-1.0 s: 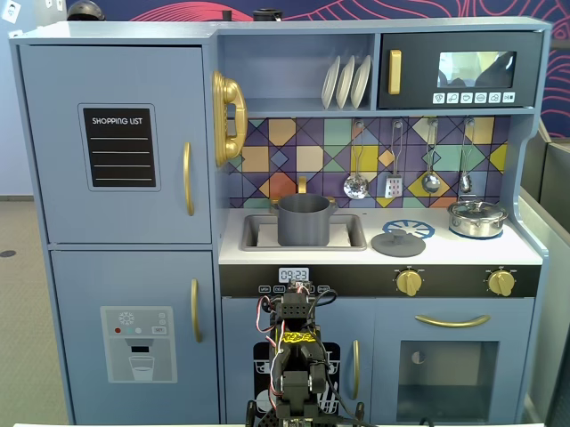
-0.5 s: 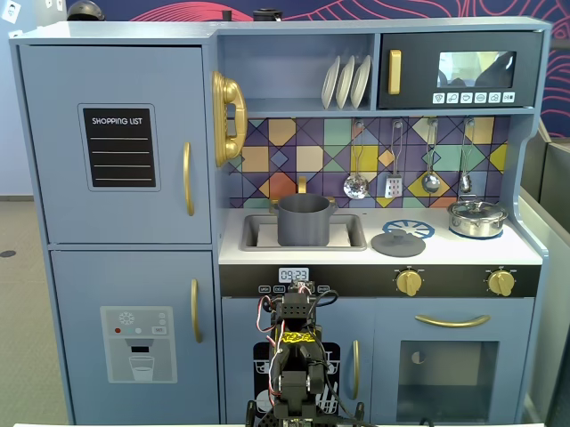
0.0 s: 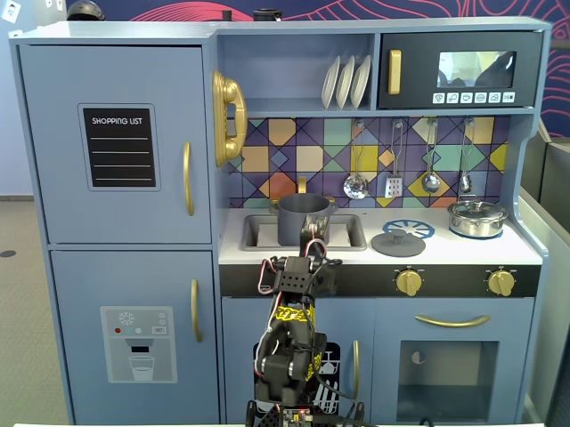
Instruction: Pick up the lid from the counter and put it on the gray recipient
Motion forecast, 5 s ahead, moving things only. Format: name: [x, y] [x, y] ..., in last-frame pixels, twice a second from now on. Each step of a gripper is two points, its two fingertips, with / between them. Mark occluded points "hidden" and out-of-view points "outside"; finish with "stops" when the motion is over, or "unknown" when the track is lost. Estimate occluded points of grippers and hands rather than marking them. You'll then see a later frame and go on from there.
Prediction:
gray pot lid: [398, 244] [398, 244] [398, 244] [398, 244] [398, 242] [398, 233] [390, 210] [330, 184] [306, 194] [305, 197] [304, 198]
black robot gripper: [316, 265]/[323, 265] [367, 239]/[391, 234] [378, 238]/[399, 235] [388, 237]/[407, 236] [394, 234]/[409, 234] [392, 225]/[404, 224] [383, 203]/[393, 202] [323, 177]/[333, 177] [301, 187]/[311, 187] stops

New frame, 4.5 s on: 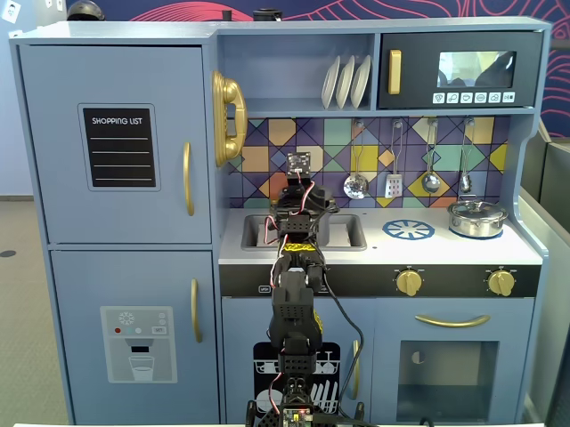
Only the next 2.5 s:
black robot gripper: [299, 189]/[309, 189] [298, 190]/[312, 191] [297, 192]/[315, 193] [296, 192]/[317, 193] [296, 188]/[316, 189] [298, 239]/[312, 239]

